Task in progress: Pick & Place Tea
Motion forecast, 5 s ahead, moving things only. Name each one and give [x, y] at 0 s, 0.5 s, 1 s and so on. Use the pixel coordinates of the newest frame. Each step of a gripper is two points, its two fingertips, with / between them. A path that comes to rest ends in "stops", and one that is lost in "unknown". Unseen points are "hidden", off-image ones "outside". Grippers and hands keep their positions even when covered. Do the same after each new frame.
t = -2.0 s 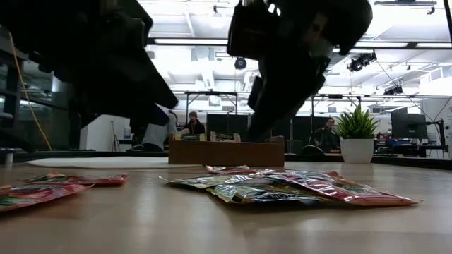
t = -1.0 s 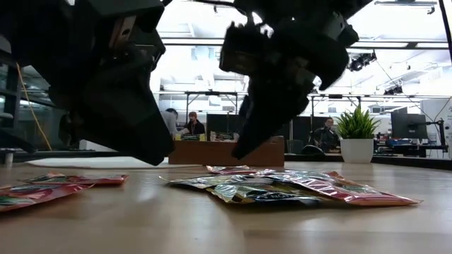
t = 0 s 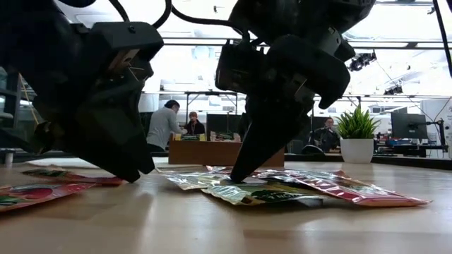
yellow-green tea packet: [198, 179] [201, 180] [203, 180] [206, 179] [210, 179] [207, 180] [199, 181] [196, 178] [195, 176] [188, 161] [176, 127]
yellow-green tea packet: [263, 193] [261, 192] [261, 192] [270, 194] [293, 197] stops
red Twinings tea packet: [351, 189] [355, 189] [359, 189] [368, 189] [381, 189] stops
robot's left gripper: [137, 181]/[151, 174] [147, 186]/[166, 175] [150, 180]/[167, 170] [151, 180]/[167, 169] [161, 172]/[176, 159] [168, 167]/[184, 151] [159, 175]/[175, 162] [157, 177]/[171, 165] [158, 176]/[160, 175] [155, 160]/[155, 159] [146, 112]/[146, 112]
robot's right gripper: [242, 188]/[242, 188] [242, 189]/[242, 189] [244, 190]/[244, 190] [246, 191]/[246, 191] [268, 201]/[268, 201] [255, 195]/[255, 195] [248, 192]/[248, 192] [236, 185]/[236, 185] [230, 182]/[230, 182] [233, 165]/[233, 165] [226, 60]/[226, 60]

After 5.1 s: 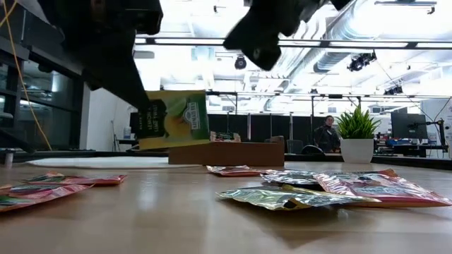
yellow-green tea packet: [173, 119] [208, 93] [221, 80] [222, 74] [209, 57] [201, 35] hidden hidden hidden hidden hidden
robot's left gripper: [148, 110]/[148, 110] [187, 84]/[187, 84] [206, 67]/[206, 67] [202, 70]/[202, 70] [165, 61]/[165, 61] [158, 35]/[158, 35] outside outside outside outside outside
robot's right gripper: [225, 44]/[225, 45] [227, 30]/[221, 51] [238, 58]/[234, 73] [234, 66]/[234, 66] [226, 67]/[226, 67] [232, 4]/[232, 4] outside outside outside outside outside

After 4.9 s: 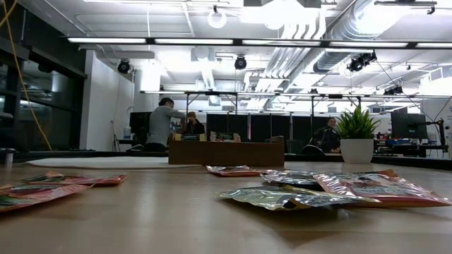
yellow-green tea packet: hidden hidden hidden hidden hidden [220, 47] [205, 87] [190, 127] [191, 133] [192, 140] [192, 144]
robot's left gripper: outside outside outside outside outside [221, 35]/[221, 35] [197, 88]/[197, 88] [192, 108]/[192, 108] [196, 121]/[196, 121] [195, 123]/[196, 122] [197, 115]/[200, 110]

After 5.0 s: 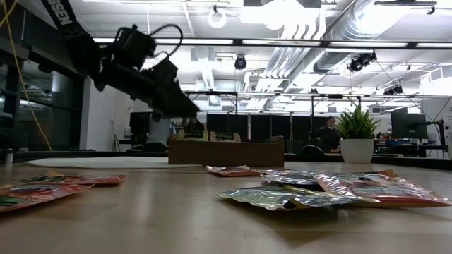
orange-red peach tea packet: [73, 179] [73, 179] [73, 179] [73, 179] [73, 179] [73, 179] [73, 179] [73, 179] [74, 175] [75, 167] [77, 166]
robot's left gripper: [197, 115]/[200, 110] [172, 83]/[173, 77] [134, 94]/[135, 85] [54, 120]/[57, 104] [14, 142]/[19, 122] [26, 147]/[29, 130] [14, 161]/[23, 143] [13, 181]/[25, 166] [16, 179]/[28, 164] [32, 182]/[45, 166] [23, 180]/[33, 165]
robot's right gripper: outside outside outside [204, 22]/[204, 30] [170, 56]/[170, 56] [148, 90]/[148, 90] [144, 89]/[144, 89] [113, 120]/[113, 120] [114, 172]/[114, 172] [113, 182]/[113, 182] [131, 198]/[131, 198]

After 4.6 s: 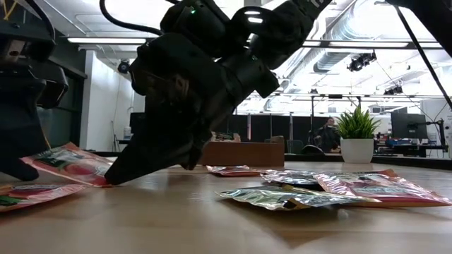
orange-red peach tea packet: [75, 166] [78, 166] [81, 167] [81, 167] [81, 167] [81, 167] [87, 163] [110, 143] [159, 101] [184, 74] [188, 64]
robot's left gripper: [30, 183]/[42, 167] [27, 176]/[38, 159] [50, 161]/[60, 142] [63, 165]/[75, 147] [79, 160]/[90, 141] [63, 166]/[71, 148] [64, 158]/[64, 158] [79, 143]/[79, 143] [145, 98]/[145, 98] [173, 56]/[173, 56] [167, 58]/[167, 58]
robot's right gripper: [116, 185]/[116, 185] [133, 199]/[133, 199] [135, 201]/[135, 201] [133, 200]/[133, 200] [133, 200]/[133, 200] [132, 200]/[132, 200] [132, 199]/[132, 199] [138, 119]/[138, 119] [176, 18]/[176, 20] [184, 22]/[184, 48] [185, 11]/[186, 34]

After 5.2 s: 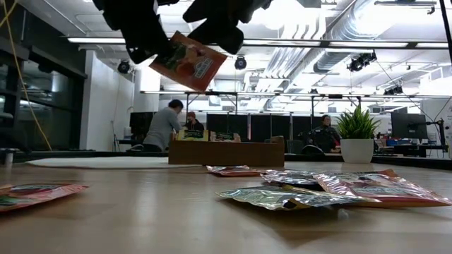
orange-red peach tea packet: [188, 61] [195, 56] [196, 57] [196, 57] [205, 68] [236, 83] [258, 90] [253, 105] [255, 122] [257, 127] [259, 130]
robot's left gripper: [172, 56]/[172, 56] [178, 51]/[178, 51] [179, 51]/[179, 51] [179, 51]/[179, 51] [180, 55]/[180, 53] [142, 77]/[141, 68] [133, 64]/[132, 49] [145, 53]/[148, 36] [147, 50]/[149, 32] stops
robot's right gripper: [185, 16]/[185, 38] [184, 18]/[184, 40] [181, 26]/[181, 38] [181, 32]/[181, 33] [185, 41]/[185, 41] [218, 74]/[218, 74] [257, 63]/[257, 63] [253, 91]/[253, 91] [254, 109]/[254, 109] [257, 116]/[257, 116] [258, 118]/[258, 118]

